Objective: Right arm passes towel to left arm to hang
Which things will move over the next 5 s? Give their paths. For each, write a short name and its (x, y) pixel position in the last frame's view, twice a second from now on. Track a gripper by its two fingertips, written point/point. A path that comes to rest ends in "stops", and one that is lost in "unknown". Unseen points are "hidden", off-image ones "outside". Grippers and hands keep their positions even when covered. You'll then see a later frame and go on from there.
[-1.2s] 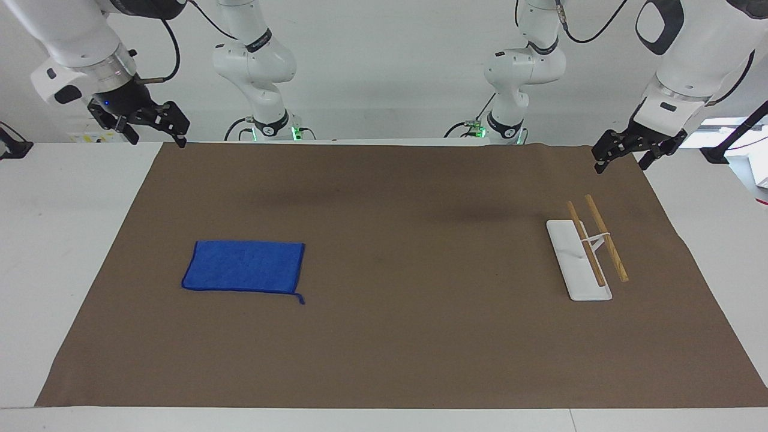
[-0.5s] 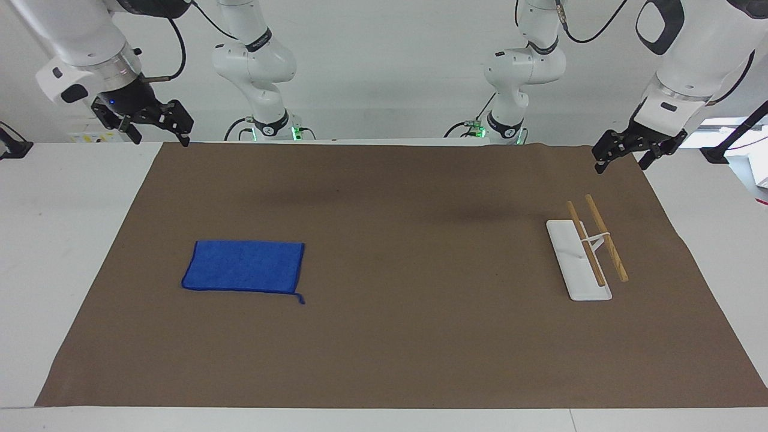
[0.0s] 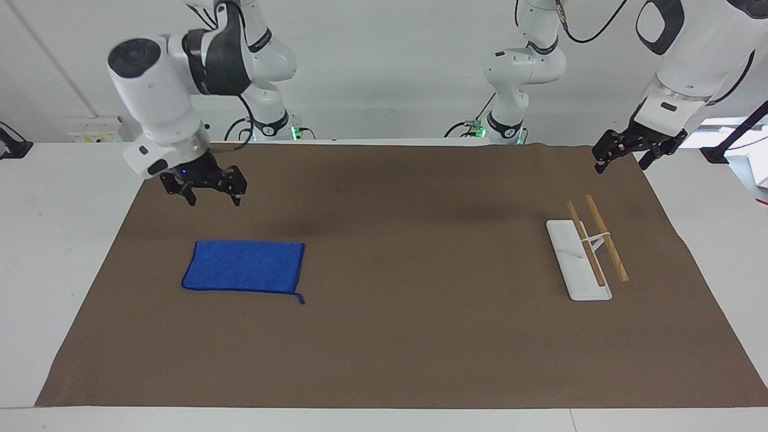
blue towel: (245, 266) (245, 266) (245, 266) (245, 266) (245, 266) (275, 258) (313, 249) (382, 223) (438, 202) stops
robot's left gripper: (601, 170)/(642, 166) (601, 170)/(642, 166) (601, 170)/(642, 166) (601, 170)/(642, 166) (601, 170)/(642, 166) (601, 170)/(642, 166) (600, 169)/(640, 165) (581, 167)/(614, 155) (499, 184)/(510, 162) (476, 192)/(484, 169) (471, 193)/(476, 175)
robot's right gripper: (195, 202)/(236, 203) (225, 251)/(259, 251) (230, 258)/(260, 255) (234, 257)/(260, 255) (243, 257)/(253, 256) (249, 252)/(251, 252) (310, 231)/(312, 231) (396, 200)/(397, 200) (434, 185)/(435, 186) (441, 182)/(442, 183) (441, 183)/(442, 184)

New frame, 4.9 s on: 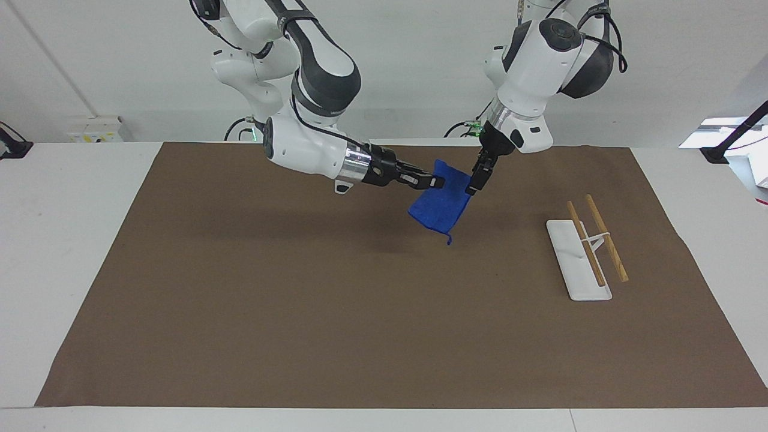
blue towel: (442, 198) (443, 197) (445, 196) (453, 197) (506, 206) (548, 211) (598, 224) (605, 238) (597, 243) (589, 247) (589, 247)
robot's left gripper: (470, 193)/(476, 173) (471, 192)/(474, 181) (472, 188)/(473, 186) (482, 188)/(483, 187) (523, 181)/(524, 181) (581, 190)/(582, 190) (644, 207)/(644, 207) (661, 215)/(662, 214) (659, 218)/(659, 217) (661, 221)/(673, 203) (633, 175)/(662, 158)
robot's right gripper: (441, 183)/(442, 184) (443, 181)/(445, 182) (444, 181)/(445, 181) (444, 180)/(445, 181) (410, 183)/(428, 187) (264, 196)/(301, 196) (155, 143)/(203, 148) (146, 140)/(194, 144) stops

